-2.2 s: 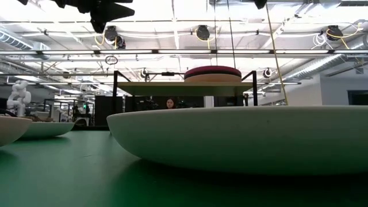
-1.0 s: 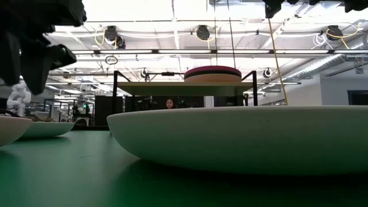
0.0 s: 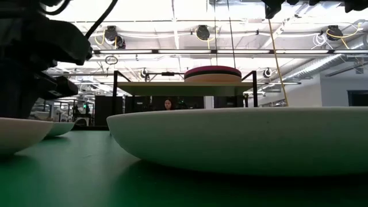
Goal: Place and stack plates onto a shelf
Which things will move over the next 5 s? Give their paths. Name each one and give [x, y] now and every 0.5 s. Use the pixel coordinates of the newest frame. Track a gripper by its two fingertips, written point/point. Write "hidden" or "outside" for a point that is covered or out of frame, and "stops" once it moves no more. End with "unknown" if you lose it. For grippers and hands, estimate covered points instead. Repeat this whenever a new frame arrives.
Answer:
peach plate: [11, 136] [57, 38] [149, 3] [179, 8] [201, 28] [210, 55] [211, 60] [213, 65] [213, 68] stops
robot's left gripper: [10, 137]/[8, 137] [75, 77]/[75, 77] [148, 27]/[148, 26] [162, 23]/[162, 22] [180, 40]/[180, 40] [192, 59]/[193, 59] [191, 61]/[193, 59] [190, 51]/[192, 49] outside outside [132, 4]/outside
robot's right gripper: outside outside outside outside outside outside outside outside outside/[245, 3] [247, 8]/[245, 15] [255, 25]/[252, 30]

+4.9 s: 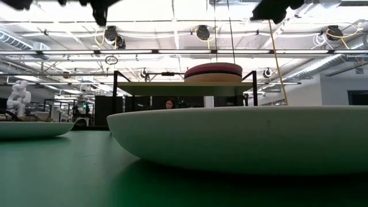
dark green plate: hidden hidden hidden hidden hidden [262, 79] [218, 39] [187, 27] [164, 46] [156, 66] [155, 75]
robot's left gripper: outside [130, 6]/outside [131, 8]/[129, 1] [134, 18]/[133, 12] [135, 19]/[135, 13] [136, 20]/[135, 14] [134, 15]/[134, 10] [120, 22]/[122, 18] [117, 34]/[119, 31] stops
robot's right gripper: [252, 14]/[249, 20] [279, 71]/[273, 76] [305, 111]/[301, 113] [313, 128]/[309, 130] [310, 133]/[310, 133] [264, 28]/[264, 28] outside [179, 11]/[179, 11] [156, 42]/[156, 42] [149, 62]/[149, 62] [148, 73]/[148, 73]

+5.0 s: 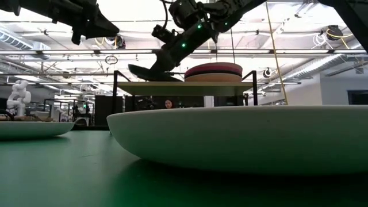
robot's left gripper: [118, 34]/[120, 31] [118, 34]/[120, 31] [118, 34]/[120, 31] [118, 35]/[120, 32] [120, 35]/[121, 31] [119, 38]/[120, 35] [76, 81]/[75, 80] [51, 107]/[49, 108] [42, 122]/[40, 125] [43, 112]/[42, 112] [30, 128]/[29, 130]
robot's right gripper: [148, 73]/[148, 73] [148, 72]/[148, 72] [150, 74]/[152, 72] [148, 53]/[151, 52] [182, 10]/[182, 12] outside outside outside outside stops

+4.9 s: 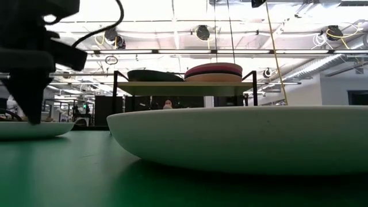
light green plate: [23, 130] [34, 127] [81, 81] [132, 42] [156, 39] [158, 51] [159, 62] [159, 70] [158, 72] stops
robot's left gripper: [37, 123]/[36, 124] [27, 130]/[26, 131] [63, 83]/[63, 83] [130, 15]/[129, 15] [145, 49]/[145, 49] [156, 57]/[155, 57] [153, 64]/[153, 64] [153, 64]/[152, 65] [149, 41]/[149, 42] [136, 10]/[136, 9] [120, 23]/[121, 20]

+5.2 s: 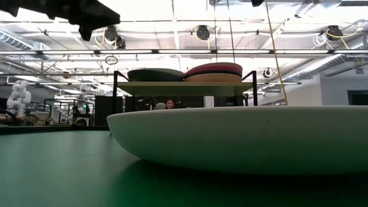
pink plate: hidden hidden hidden hidden hidden hidden hidden [365, 113] [338, 61] [266, 27] [171, 17]
robot's left gripper: [121, 21]/[120, 17] [119, 14]/[118, 10] [119, 16]/[118, 12] [123, 24]/[122, 20] [123, 24]/[122, 20] [123, 24]/[122, 20] [123, 25]/[122, 20] [123, 25]/[122, 20] [123, 25]/[122, 20] [121, 39]/[121, 36] [121, 45]/[121, 42]
robot's right gripper: outside [281, 29]/[276, 37] outside/[366, 108] outside outside outside outside outside [346, 102]/[346, 102] [230, 11]/[230, 11] [191, 27]/[191, 27]

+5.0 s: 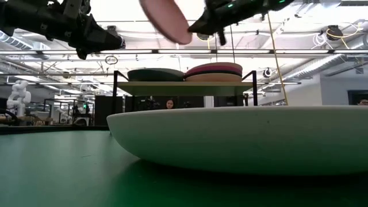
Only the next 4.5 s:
pink plate: [165, 16] [162, 44] [156, 61] [156, 71] stops
robot's left gripper: [121, 45]/[121, 43] [121, 46]/[121, 43] [121, 45]/[121, 43] [121, 45]/[121, 43] [120, 36]/[119, 31] [145, 20]/[143, 15] [152, 45]/[148, 42] [120, 47]/[108, 48] [122, 63]/[109, 67] [115, 62]/[100, 70]
robot's right gripper: [189, 29]/[189, 29] [183, 55]/[183, 55] [179, 59]/[180, 60] [178, 51]/[180, 53] [187, 9]/[187, 12] outside [237, 0]/[236, 4] outside stops

